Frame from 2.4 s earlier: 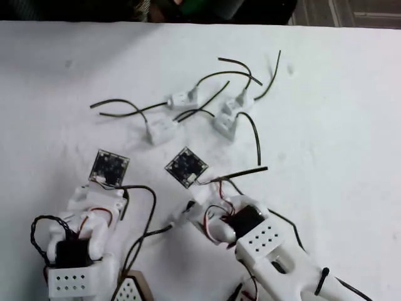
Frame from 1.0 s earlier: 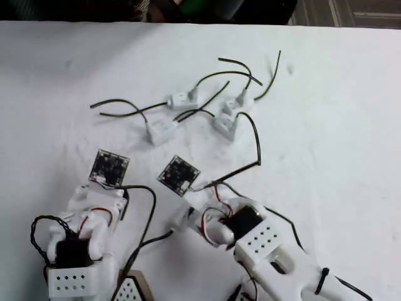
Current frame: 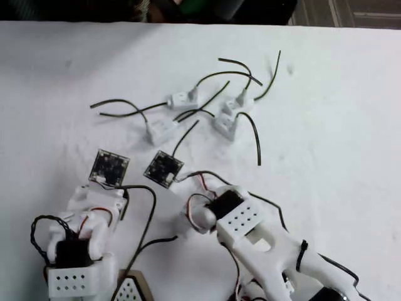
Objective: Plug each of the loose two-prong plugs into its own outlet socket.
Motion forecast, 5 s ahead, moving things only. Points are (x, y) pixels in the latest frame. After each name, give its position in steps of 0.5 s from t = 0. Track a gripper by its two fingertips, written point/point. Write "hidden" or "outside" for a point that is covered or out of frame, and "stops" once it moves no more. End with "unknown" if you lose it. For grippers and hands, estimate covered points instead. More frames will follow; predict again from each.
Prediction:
white two-prong plug with black cord: (180, 204) (187, 204) (209, 203) (206, 197) (203, 190) (201, 185) (201, 185) (197, 180) (197, 182) (236, 187) (212, 180)
right gripper: (177, 209)/(187, 201) (185, 211)/(194, 200) (196, 216)/(209, 201) (200, 207)/(213, 194) (204, 198)/(217, 187) (207, 190)/(221, 181) (219, 187)/(227, 178) (226, 182)/(231, 176) (239, 180)/(244, 175) (254, 155)/(260, 152) (219, 165)/(226, 161)

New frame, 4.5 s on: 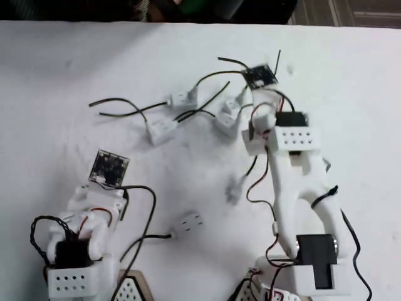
white two-prong plug with black cord: (236, 187) (212, 180) (211, 182) (211, 183) (211, 183) (207, 182) (183, 185) (168, 177) (166, 172) (165, 176) (163, 179)
left gripper: (120, 187)/(113, 185) (120, 187)/(113, 185) (120, 187)/(113, 185) (120, 187)/(113, 185) (120, 187)/(113, 185) (120, 182)/(110, 181) (119, 161)/(97, 161) (134, 156)/(105, 155) (137, 162)/(112, 160) (133, 164)/(111, 163) (133, 164)/(111, 163)
right gripper: (254, 155)/(260, 152) (219, 165)/(226, 161) (211, 181)/(223, 172) (206, 188)/(221, 179) (204, 186)/(217, 179) (200, 183)/(212, 177) (175, 184)/(188, 177) (162, 175)/(174, 169) (161, 173)/(172, 166) (160, 178)/(171, 170) (158, 182)/(169, 174)

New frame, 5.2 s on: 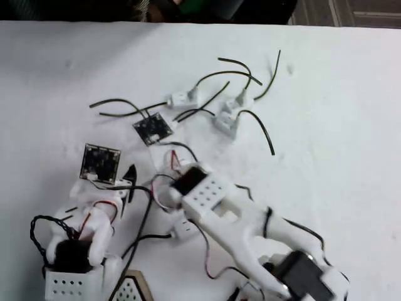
white two-prong plug with black cord: (162, 181) (157, 182) (155, 182) (168, 183) (200, 173) (245, 134) (268, 124) (276, 122) (282, 121) (276, 123) (265, 128)
white outlet socket with black cord: (189, 225) (189, 225) (189, 225) (189, 225) (189, 225) (189, 225) (188, 225) (187, 224) (184, 220) (175, 200) (167, 185)
left gripper: (133, 164)/(111, 163) (130, 164)/(108, 163) (124, 163)/(104, 162) (119, 161)/(97, 162) (120, 164)/(97, 164) (154, 190)/(137, 181) (181, 225)/(172, 208) (187, 231)/(177, 210) (189, 232)/(179, 209) (181, 209)/(169, 190) (173, 184)/(159, 164)
right gripper: (157, 184)/(168, 176) (152, 187)/(163, 178) (150, 186)/(161, 177) (162, 186)/(173, 178) (193, 173)/(206, 167) (238, 134)/(252, 132) (260, 121)/(275, 123) (268, 119)/(283, 121) (274, 117)/(289, 120) (268, 119)/(283, 122) (257, 125)/(272, 126)

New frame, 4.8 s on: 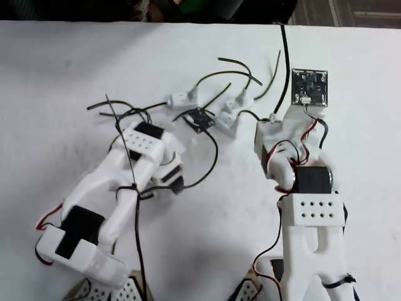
white two-prong plug with black cord: (269, 125) (252, 136) (209, 162) (193, 174) (187, 172) (186, 170) (186, 168) (184, 167) (184, 166) (185, 165) (186, 159)
left gripper: (176, 193)/(163, 174) (167, 168)/(150, 147) (154, 156)/(126, 145) (135, 152)/(103, 146) (129, 148)/(94, 148) (127, 145)/(91, 147) stops
right gripper: (262, 122)/(276, 124) (244, 133)/(259, 133) (201, 162)/(215, 157) (187, 177)/(200, 169) (180, 177)/(192, 168) (180, 176)/(192, 166) (181, 174)/(192, 165) (179, 173)/(190, 164) (179, 172)/(190, 163) (179, 171)/(191, 162) (180, 164)/(192, 155)

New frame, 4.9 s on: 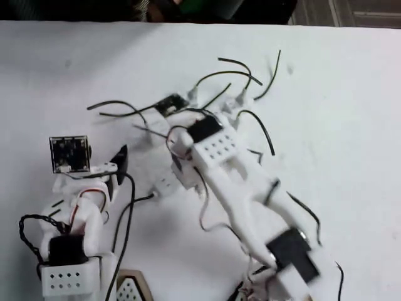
white two-prong plug with black cord: (187, 157) (180, 172) (164, 190) (161, 191) (163, 191) (177, 175) (184, 165) (182, 164) (180, 159) (179, 154) (200, 121)
white outlet socket with black cord: (167, 184) (167, 184) (167, 184) (167, 184) (167, 184) (167, 184) (167, 183) (167, 182) (168, 178) (170, 175) (183, 130)
left gripper: (126, 144)/(90, 147) (126, 144)/(90, 147) (144, 161)/(111, 157) (154, 179)/(122, 167) (155, 180)/(123, 168) (142, 165)/(108, 159) (135, 157)/(99, 154) stops
right gripper: (181, 162)/(192, 154) (172, 174)/(186, 167) (155, 191)/(169, 184) (154, 195)/(166, 185) (155, 196)/(167, 186) (166, 176)/(180, 168) (172, 165)/(187, 158) (172, 165)/(186, 157) (172, 161)/(185, 153) (172, 158)/(184, 149) (188, 119)/(204, 114)

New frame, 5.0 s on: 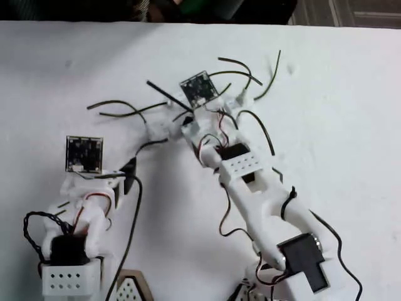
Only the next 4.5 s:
white two-prong plug with black cord: (200, 121) (199, 98) (203, 123) (205, 139) stops
white outlet socket with black cord: (183, 130) (185, 110) (190, 121) (193, 127) stops
white socket with inserted plug: (160, 132) (157, 122) (156, 120) stops
left gripper: (135, 157)/(99, 154) (135, 157)/(99, 154) (126, 149)/(99, 152) (111, 150)/(99, 152) (113, 154)/(107, 154) (121, 163)/(114, 161) (125, 171)/(118, 168) (128, 178)/(121, 175) (130, 184)/(124, 181) (131, 187)/(125, 183)
right gripper: (188, 119)/(204, 114) (189, 100)/(203, 93) (187, 119)/(206, 109) (191, 143)/(212, 133) (202, 170)/(216, 163) (207, 182)/(216, 178) (209, 190)/(217, 186) (210, 198)/(218, 194) (213, 205)/(221, 200) (221, 207)/(228, 202)

